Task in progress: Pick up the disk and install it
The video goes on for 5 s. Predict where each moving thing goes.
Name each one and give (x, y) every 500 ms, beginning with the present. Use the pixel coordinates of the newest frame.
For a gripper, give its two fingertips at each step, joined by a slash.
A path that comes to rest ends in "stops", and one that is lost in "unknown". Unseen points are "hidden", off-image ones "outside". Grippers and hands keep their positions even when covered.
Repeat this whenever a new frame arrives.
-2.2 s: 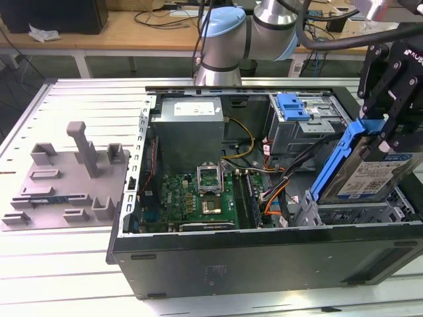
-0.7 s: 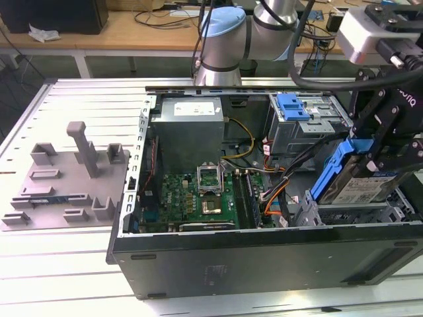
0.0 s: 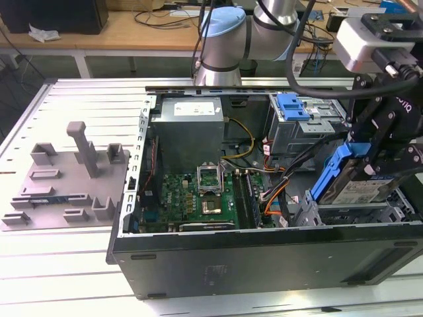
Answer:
hard disk in blue caddy: (361, 182) (359, 184) (357, 186) (356, 188) (355, 189) (354, 191) (353, 192) (353, 192) (343, 206) (336, 217) (336, 217)
gripper: (349, 161)/(357, 178) (347, 163)/(356, 180) (346, 165)/(354, 182) (345, 167)/(353, 184) (344, 168)/(353, 185) (344, 165)/(354, 186) (344, 165)/(354, 186) (344, 165)/(354, 186) (343, 162)/(356, 189) (342, 158)/(358, 191) (342, 158)/(358, 191)

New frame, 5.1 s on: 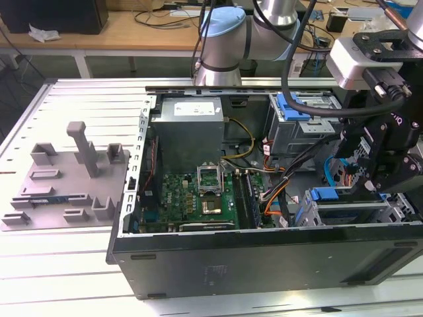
gripper: (342, 158)/(358, 191) (342, 158)/(358, 191) (342, 157)/(358, 190) (339, 153)/(355, 184) (337, 150)/(353, 180) (335, 148)/(352, 176) (333, 141)/(350, 166) (336, 140)/(348, 158) (344, 137)/(356, 154) (350, 135)/(363, 151) (350, 131)/(363, 146)

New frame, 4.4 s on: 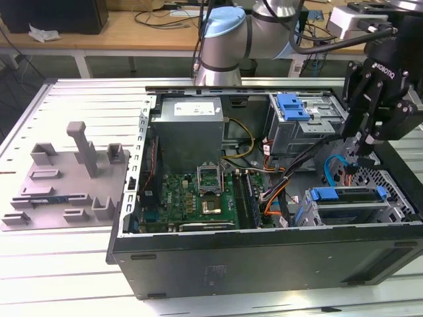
gripper: (349, 136)/(362, 152) (350, 131)/(363, 147) (349, 128)/(362, 144) (350, 125)/(363, 140) (358, 125)/(371, 140) (363, 127)/(376, 141) (366, 129)/(379, 143) (367, 132)/(380, 146) (367, 134)/(378, 147) (364, 136)/(374, 149) (365, 138)/(373, 151)

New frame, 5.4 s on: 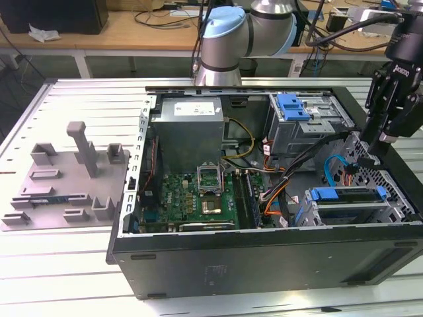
gripper: (367, 141)/(376, 153) (367, 143)/(376, 155) (367, 145)/(376, 157) (366, 147)/(375, 159) (366, 149)/(375, 160) (367, 154)/(373, 160) (366, 156)/(372, 162) stops

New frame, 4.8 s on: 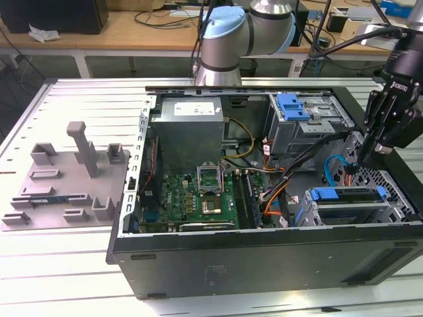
gripper: (365, 158)/(371, 165) (365, 158)/(371, 165) (365, 159)/(370, 166) (366, 161)/(368, 164) (366, 162)/(368, 164) (366, 162)/(368, 164) (365, 162)/(367, 164) (363, 162)/(365, 164) (364, 161)/(365, 163) (361, 164)/(362, 166) (361, 165)/(363, 167)

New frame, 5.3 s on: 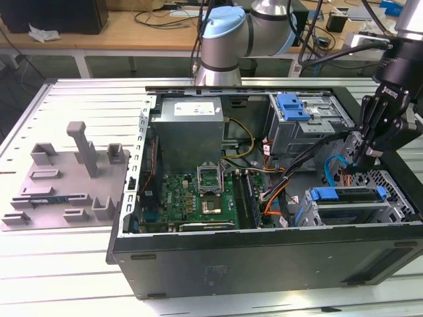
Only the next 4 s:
gripper: (362, 164)/(363, 167) (362, 164)/(363, 166) (361, 163)/(363, 166) (362, 160)/(363, 163) (364, 157)/(365, 159) (364, 155)/(366, 157) (366, 160)/(368, 162) (367, 164)/(369, 167) (367, 166)/(369, 169)

